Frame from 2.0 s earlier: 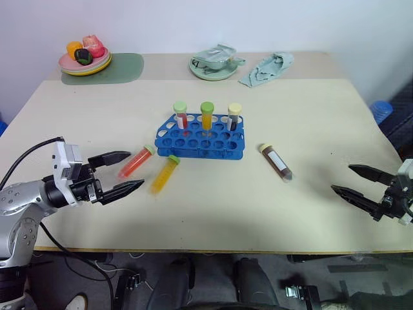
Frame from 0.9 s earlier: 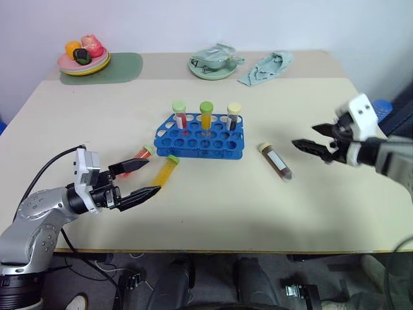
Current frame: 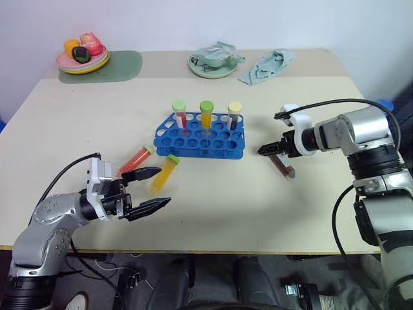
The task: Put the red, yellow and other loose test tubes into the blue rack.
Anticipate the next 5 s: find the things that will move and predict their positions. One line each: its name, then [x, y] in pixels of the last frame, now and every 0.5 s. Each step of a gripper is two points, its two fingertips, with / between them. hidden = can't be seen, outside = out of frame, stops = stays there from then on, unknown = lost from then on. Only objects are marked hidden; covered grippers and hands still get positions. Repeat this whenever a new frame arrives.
brown test tube with cream cap: [278, 161] [271, 163] [272, 162] [253, 142] [229, 117] [218, 124] [215, 126] [217, 127] [219, 130] [216, 134] [216, 138]
blue test tube rack: [201, 136] [201, 136] [201, 136] [195, 136] [187, 136] stops
left gripper: [162, 169]/[171, 198] [164, 170]/[172, 201] [163, 172]/[172, 203] [153, 165]/[164, 192] [141, 157]/[155, 178] [132, 152]/[149, 172] [130, 150]/[148, 170] [128, 150]/[146, 170] [129, 147]/[147, 167] [129, 147]/[148, 167] [132, 149]/[150, 168]
right gripper: [268, 145]/[257, 152] [268, 150]/[257, 156] [270, 152]/[260, 158] [255, 130]/[243, 135] [237, 104]/[221, 108] [227, 112]/[211, 116] [223, 114]/[207, 118] [225, 114]/[209, 119] [228, 119]/[212, 124] [224, 122]/[208, 127] [225, 117]/[209, 131]

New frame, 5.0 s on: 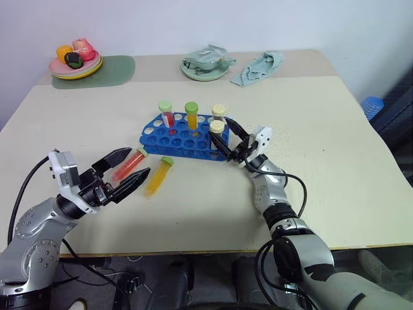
brown test tube with cream cap: [216, 138] [218, 138] [223, 138] [224, 137] [224, 137] [224, 137] [224, 137] [224, 137] [224, 137] [228, 138] [228, 138]
yellow test tube with green cap: [158, 176] [158, 176] [163, 175] [163, 175] [163, 175] [164, 175] [165, 174] [164, 175] [181, 119] [187, 112] [201, 121]
red test tube with light green cap: [128, 165] [131, 165] [135, 161] [135, 161] [135, 161] [135, 161] [135, 161] [135, 161] [135, 161] [140, 159] [140, 159]
blue test tube rack: [186, 137] [188, 137] [192, 136] [193, 135] [193, 135] [193, 135] [193, 135] [193, 135] [193, 135] [198, 134] [198, 134]
left gripper: [132, 149]/[150, 168] [143, 149]/[166, 165] [147, 141]/[174, 154] [157, 150]/[176, 163] [161, 154]/[178, 166] [162, 158]/[178, 168] [161, 161]/[173, 167] [162, 162]/[172, 169] [177, 103]/[189, 107] [180, 100]/[194, 104] [195, 112]/[208, 116]
right gripper: [225, 117]/[209, 131] [237, 127]/[223, 148] [283, 180]/[285, 209] [283, 178]/[285, 208] [284, 170]/[283, 200] [283, 165]/[281, 196] [283, 164]/[281, 194] [279, 161]/[278, 191] [277, 158]/[276, 188] [276, 152]/[274, 181] [277, 152]/[274, 182]

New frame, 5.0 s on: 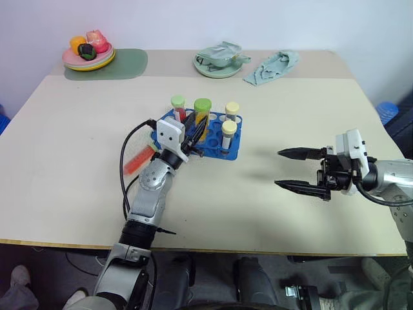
yellow test tube with green cap: [201, 121] [202, 129] [201, 133] stops
red test tube with light green cap: [140, 159] [140, 159] [140, 159] [140, 159] [136, 161] [134, 161] [134, 160] [148, 133] [168, 119] [176, 117] [178, 118]
left gripper: [195, 112]/[208, 116] [196, 119]/[210, 124] [164, 123]/[186, 133] [128, 130]/[149, 140] [132, 143]/[150, 154] [134, 147]/[151, 160] [134, 152]/[144, 158] [145, 122]/[160, 128] [162, 109]/[177, 113] [170, 107]/[184, 111] [170, 108]/[185, 113]
right gripper: [277, 152]/[274, 182] [278, 153]/[274, 181] [273, 152]/[269, 180] [267, 150]/[263, 179] [267, 151]/[263, 179] [271, 156]/[267, 185] [271, 154]/[267, 183] [273, 155]/[268, 184] [271, 149]/[267, 178] stops

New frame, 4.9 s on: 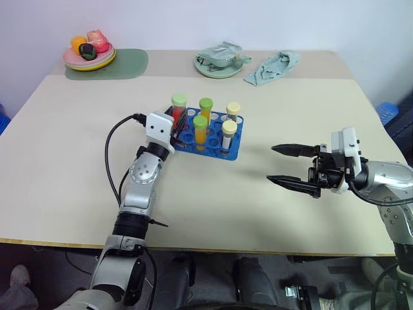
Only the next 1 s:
red test tube with light green cap: [178, 117] [176, 123] [174, 129]
left gripper: [172, 106]/[187, 110] [160, 117]/[181, 124] [147, 129]/[175, 137]

